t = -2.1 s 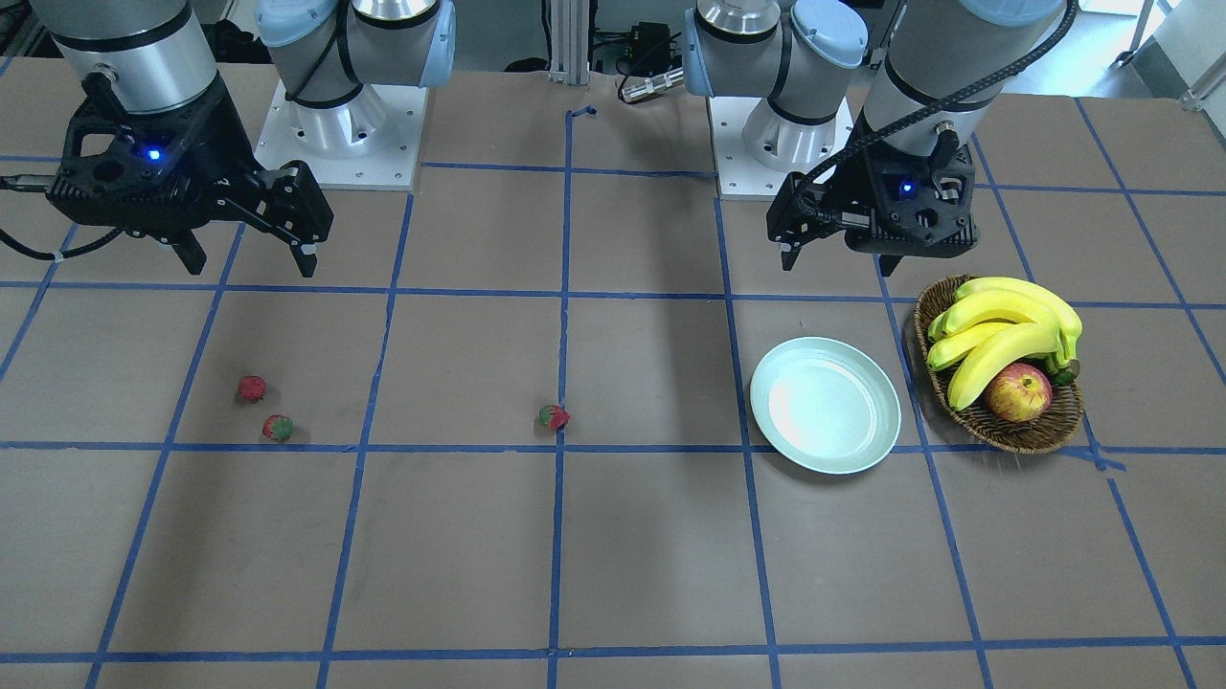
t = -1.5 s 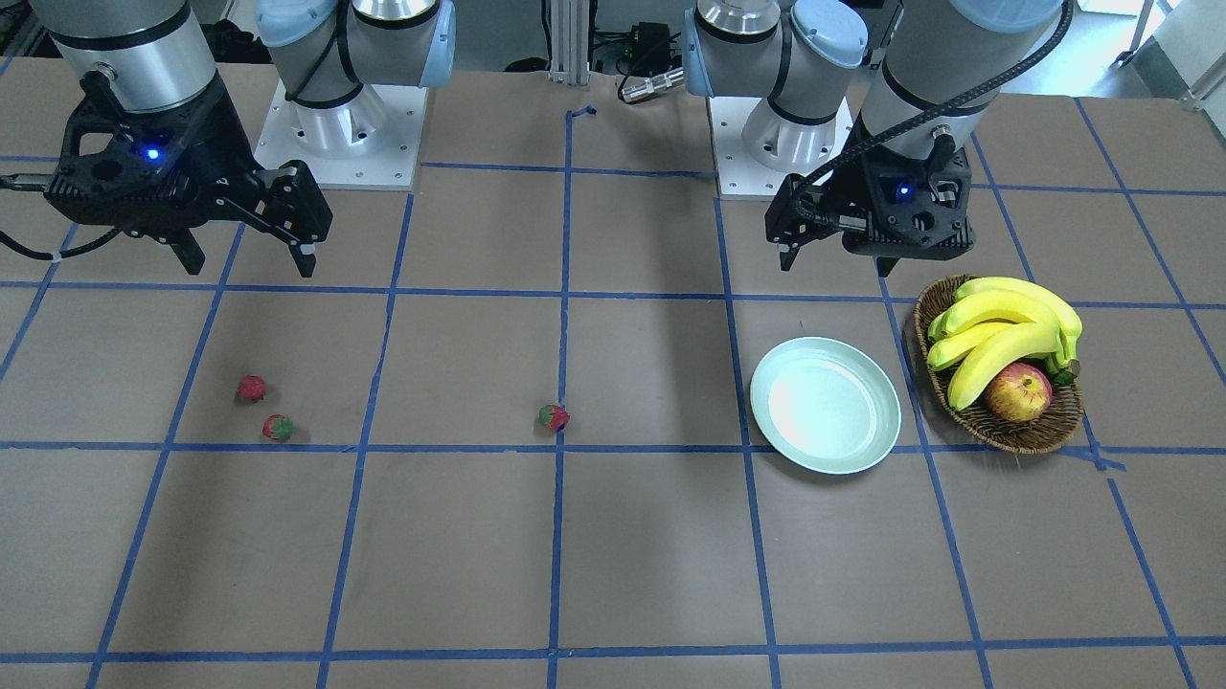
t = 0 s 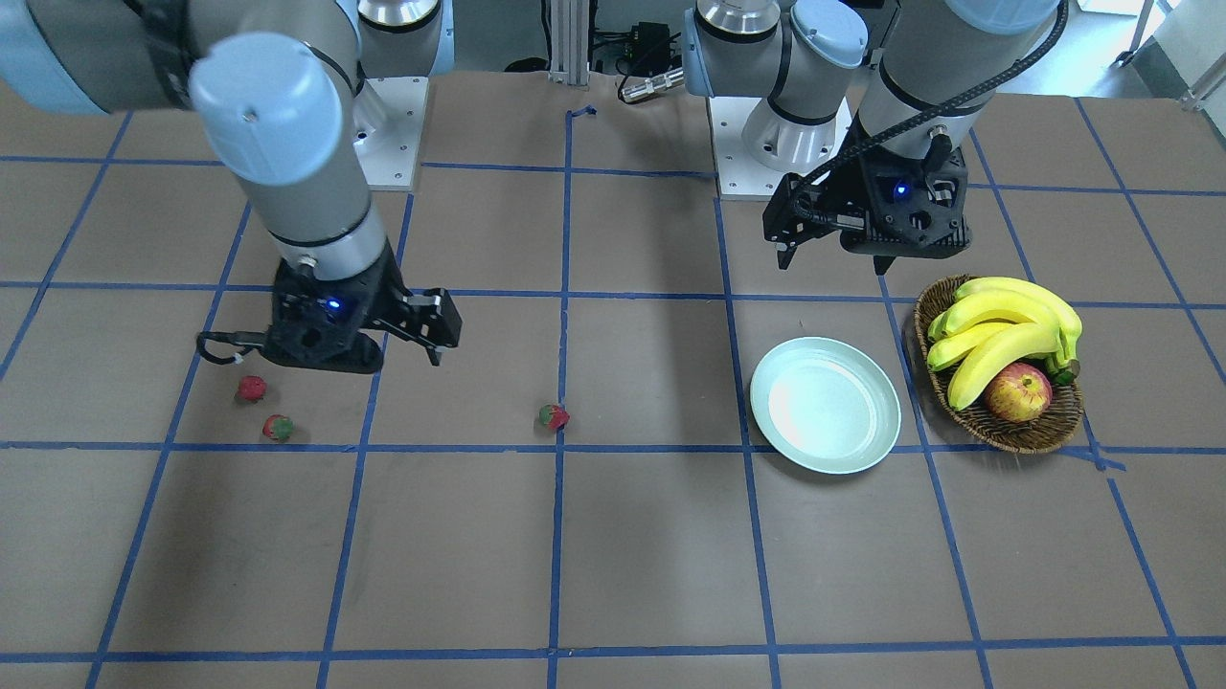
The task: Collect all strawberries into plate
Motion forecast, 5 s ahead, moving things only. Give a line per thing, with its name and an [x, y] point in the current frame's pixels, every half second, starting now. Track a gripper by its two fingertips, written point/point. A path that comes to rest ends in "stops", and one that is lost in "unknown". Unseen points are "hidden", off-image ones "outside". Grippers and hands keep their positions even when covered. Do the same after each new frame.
strawberry with green leaves: [556, 417] [556, 417] [556, 417] hidden hidden hidden [665, 389] [659, 389] [652, 389] stops
robot's right gripper: [433, 355]/[348, 347] [549, 404]/[478, 396] [567, 409]/[507, 403] [568, 416]/[528, 413] [565, 416]/[540, 415] [643, 399]/[619, 400] [682, 383]/[656, 384] [659, 375]/[594, 375] [513, 412]/[439, 409] [371, 410]/[297, 406] [333, 419]/[265, 421]

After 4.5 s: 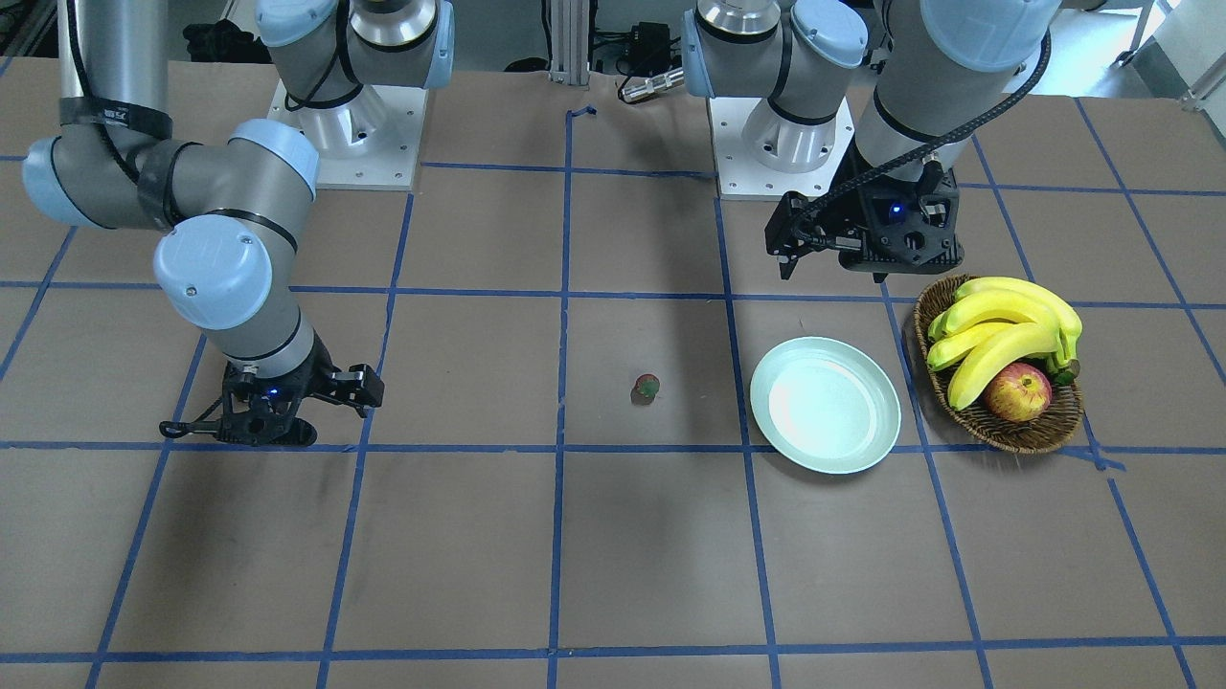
strawberry with green leaves: hidden hidden hidden [282, 425] [311, 422] [341, 418] [387, 411] [490, 394] [593, 377] [616, 373] [613, 373]
robot's right gripper: [367, 411]/[293, 407] [330, 419]/[264, 421] [320, 415]/[258, 417] [297, 423]/[265, 423] [298, 430]/[265, 430] [292, 430]/[267, 430] [431, 403]/[407, 402] [596, 351]/[575, 350] [645, 350]/[617, 348] [621, 355]/[555, 349] [437, 380]/[365, 369]

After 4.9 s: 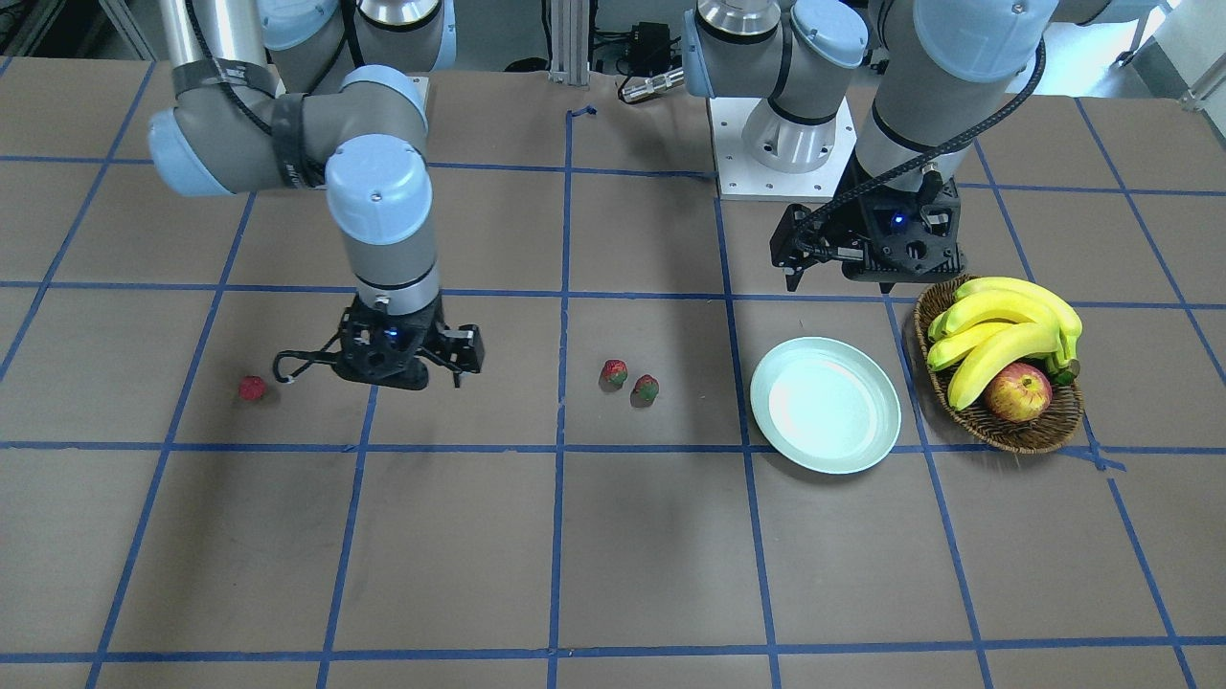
red strawberry: [251, 389] [251, 389] [251, 389] [263, 388] [287, 387] [339, 389] [449, 397] [559, 404] [636, 410] stops
robot's right gripper: [458, 381]/[386, 370] [288, 374]/[221, 366] [281, 384]/[224, 380] [279, 385]/[238, 383] [273, 382]/[250, 381] [367, 385]/[344, 385] [552, 381]/[531, 379] [638, 383]/[617, 380] [647, 379]/[594, 371] [594, 344]/[520, 336] [405, 279]/[310, 271]

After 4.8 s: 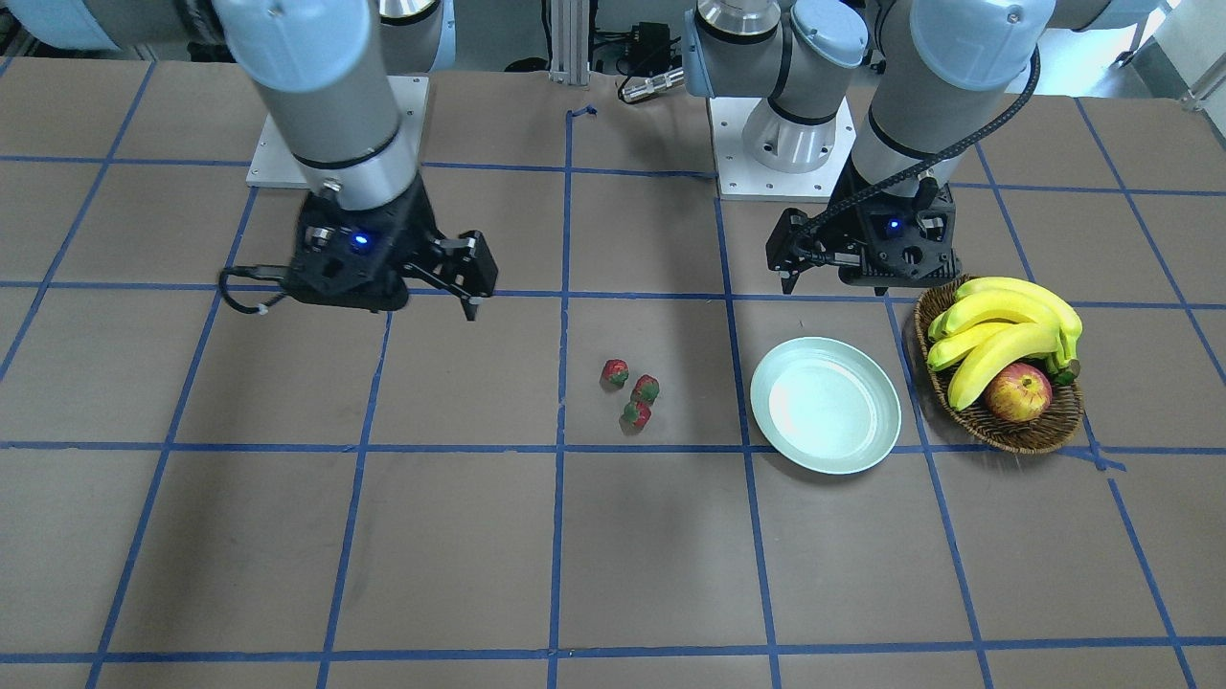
robot's left gripper: [872, 289]/[789, 289] [850, 308]/[768, 311] [773, 385]/[694, 381] [712, 424]/[641, 409] [685, 420]/[621, 400] [671, 423]/[612, 403] [651, 419]/[618, 408] [650, 422]/[625, 413] [750, 440]/[722, 433] [858, 434]/[832, 427] [870, 410]/[846, 403]
robot's right gripper: [472, 312]/[385, 305] [362, 233]/[258, 227] [357, 245]/[250, 240] [343, 262]/[233, 258] [345, 262]/[236, 259] stops

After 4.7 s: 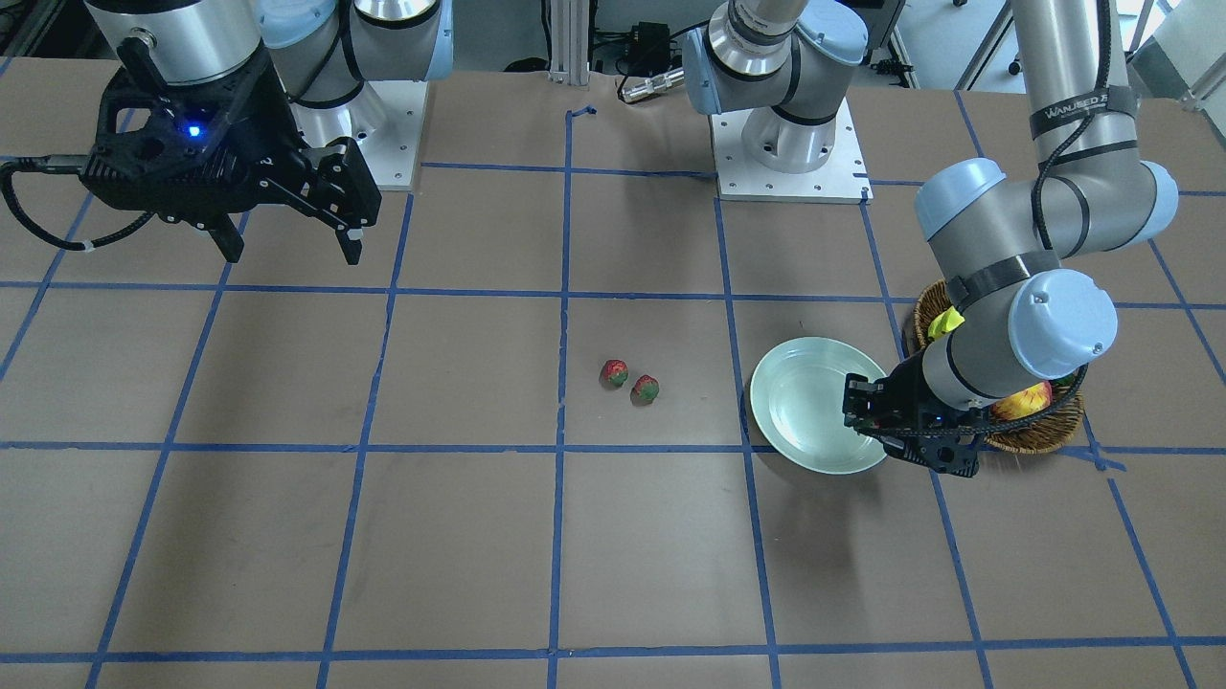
strawberry with green leaves: [646, 389] [646, 389] [646, 389] [646, 389] [646, 389] [646, 389] [646, 389] [647, 389] [668, 391] [732, 393] [795, 395]
robot's left gripper: [871, 425]/[846, 418] [866, 405]/[840, 398] [876, 407]/[811, 393] [800, 398]/[730, 393] [720, 375]/[654, 390] [692, 377]/[632, 394] [679, 375]/[622, 390] [668, 377]/[628, 387] [662, 389]/[640, 394] [745, 404]/[722, 408] [822, 392]/[800, 392]

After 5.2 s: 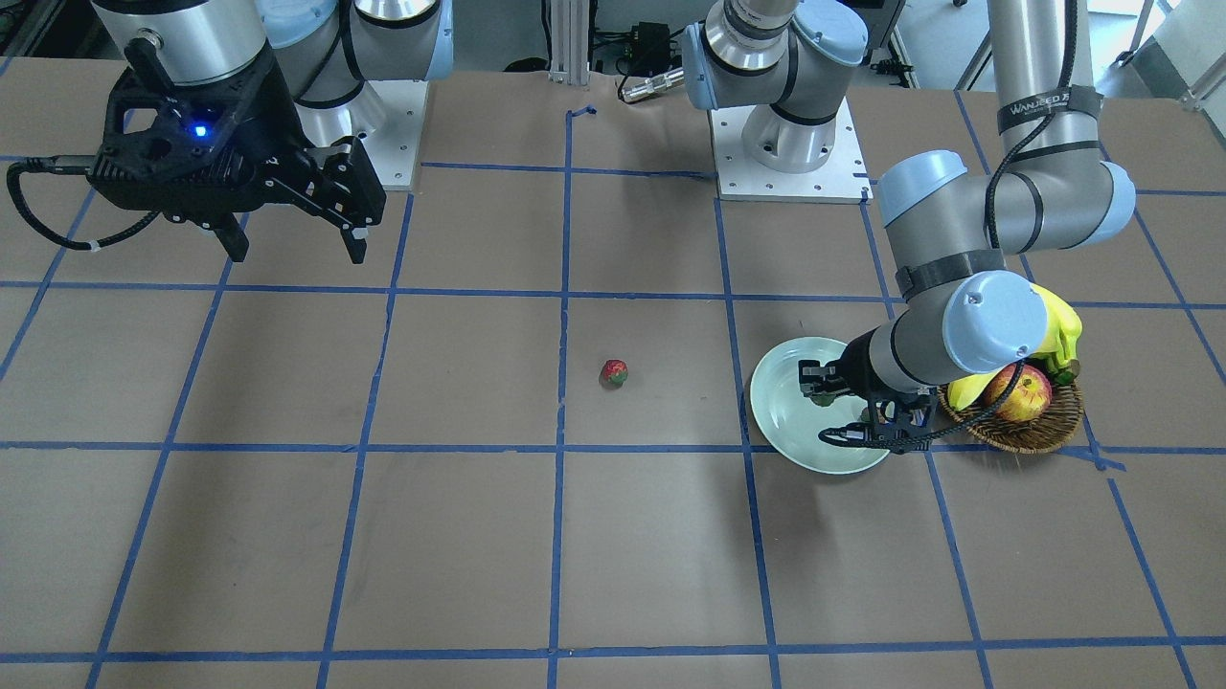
strawberry with green leaves: [613, 373] [613, 373] [613, 373] [613, 373] [613, 373] [613, 373] [657, 382] [713, 394] [769, 405] [789, 384] [809, 363]
robot's left gripper: [829, 389]/[807, 388] [860, 391]/[806, 389] [818, 392]/[752, 396] [698, 373]/[630, 381] [655, 367]/[594, 380] [645, 357]/[588, 373] [627, 361]/[600, 369] [638, 381]/[616, 386] [772, 394]/[749, 397] [817, 395]/[792, 397] [851, 391]/[788, 397]

